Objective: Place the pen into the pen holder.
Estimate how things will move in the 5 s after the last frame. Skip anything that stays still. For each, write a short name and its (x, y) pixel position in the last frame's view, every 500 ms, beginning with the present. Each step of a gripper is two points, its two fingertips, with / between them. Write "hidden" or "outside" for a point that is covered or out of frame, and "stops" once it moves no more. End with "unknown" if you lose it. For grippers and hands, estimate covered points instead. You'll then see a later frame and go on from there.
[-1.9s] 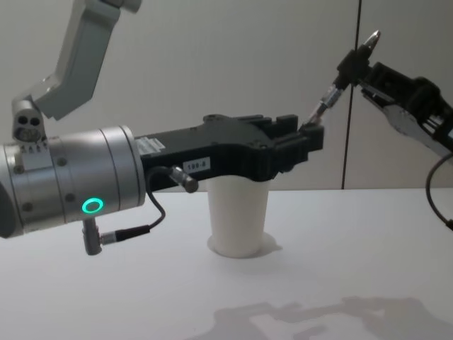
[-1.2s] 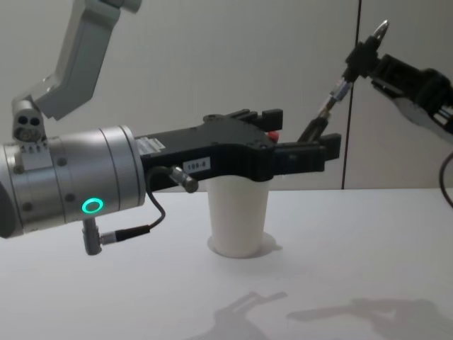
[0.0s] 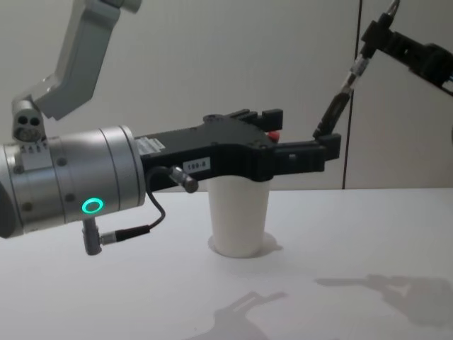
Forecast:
black and silver pen: (357, 67) (333, 69) (310, 71) (297, 72) (293, 73) (278, 78) (261, 84) (244, 90) (249, 87) (258, 82) (262, 82)
right gripper: (369, 34)/(380, 33) (344, 36)/(354, 35) (318, 38)/(328, 37) (303, 39)/(314, 38) (297, 40)/(308, 39) (281, 46)/(293, 44) (262, 52)/(275, 50) (244, 59)/(258, 56) (248, 57)/(262, 53) (258, 52)/(273, 48) (261, 52)/(277, 48)

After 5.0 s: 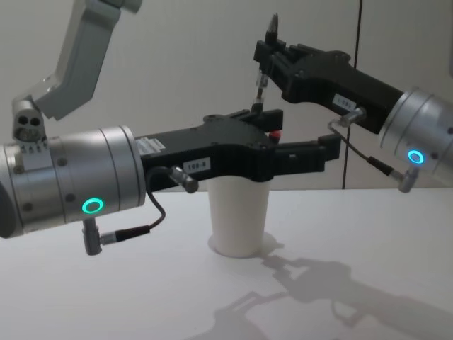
black and silver pen: (262, 82) (264, 86) (266, 88) (267, 92) (269, 92) (271, 88) (273, 87) (273, 103) hidden hidden hidden
right gripper: (261, 52)/(277, 48) (263, 56)/(279, 52) (264, 57)/(280, 54) (265, 61)/(280, 58) (266, 62)/(282, 57) (269, 58)/(284, 54) (270, 57)/(286, 53) (268, 62)/(289, 55) (258, 59)/(294, 45) (258, 57)/(303, 40) (265, 59)/(315, 39)

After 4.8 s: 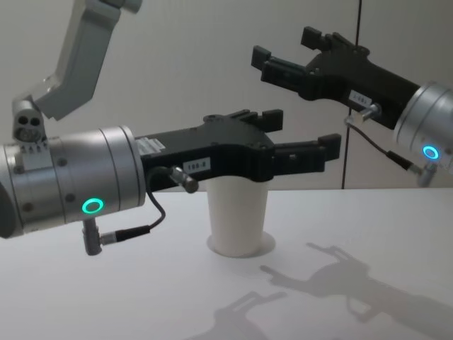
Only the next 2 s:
right gripper: (258, 57)/(309, 38) (275, 62)/(325, 42) (293, 66)/(341, 46) (300, 68)/(347, 48) (304, 69)/(351, 49)

